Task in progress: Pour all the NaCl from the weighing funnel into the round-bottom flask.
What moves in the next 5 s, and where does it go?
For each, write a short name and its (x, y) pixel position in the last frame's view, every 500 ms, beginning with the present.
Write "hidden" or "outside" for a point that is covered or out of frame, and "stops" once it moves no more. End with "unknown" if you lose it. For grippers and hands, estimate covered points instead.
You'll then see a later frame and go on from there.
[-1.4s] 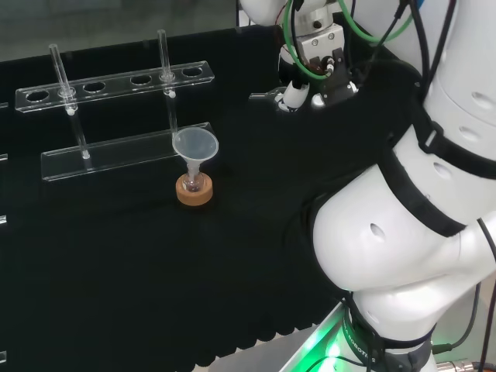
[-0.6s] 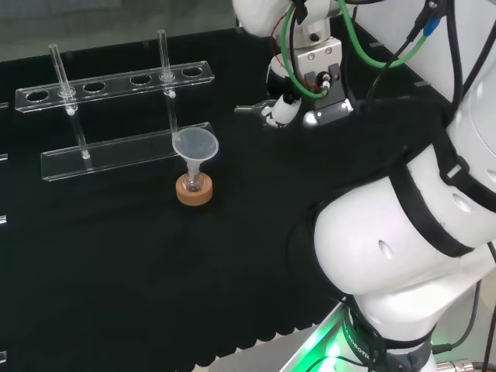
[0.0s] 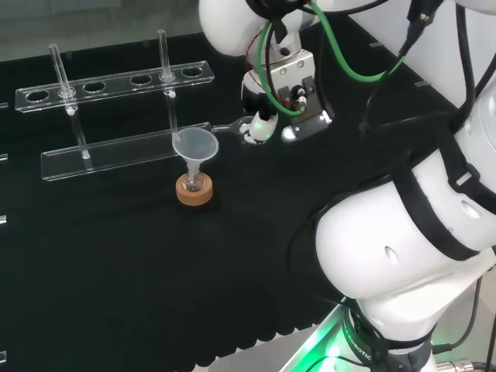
clear glass weighing funnel: (239, 126) (232, 128) (224, 129) (219, 131) (217, 133) (214, 134) (213, 135) (212, 136) (208, 135) stops
robot's hand: (254, 131) (243, 135) (239, 132) (237, 131) (236, 131) (234, 131) (233, 128) (233, 128) (231, 128) (226, 126) (232, 128)

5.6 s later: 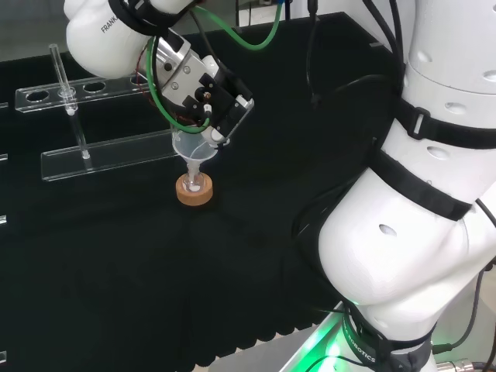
clear glass weighing funnel: (205, 139) (204, 139) (203, 137) (202, 137) (201, 136) (201, 136) (203, 133) (211, 127) (221, 121) (227, 112) (232, 105)
robot's hand: (229, 127) (230, 125) (228, 124) (225, 123) (224, 120) (224, 120) (226, 117) (232, 116) (243, 112) stops

